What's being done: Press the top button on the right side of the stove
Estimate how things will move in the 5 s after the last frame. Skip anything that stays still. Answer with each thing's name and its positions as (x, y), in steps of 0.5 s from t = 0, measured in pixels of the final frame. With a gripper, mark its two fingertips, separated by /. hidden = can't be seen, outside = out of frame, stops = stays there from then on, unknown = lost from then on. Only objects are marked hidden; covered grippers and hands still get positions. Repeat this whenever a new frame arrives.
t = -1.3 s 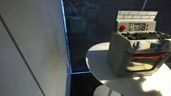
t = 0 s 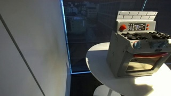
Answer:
black robot gripper: outside outside outside (163, 27)/(170, 26) (158, 26)/(169, 25) (154, 26)/(166, 24) (151, 26)/(163, 25) (149, 26)/(161, 24) stops

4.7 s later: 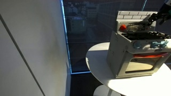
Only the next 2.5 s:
black robot gripper: (149, 25)/(160, 24) (148, 25)/(160, 24) (149, 25)/(161, 24) (157, 25)/(169, 23) (170, 23)/(170, 22) outside

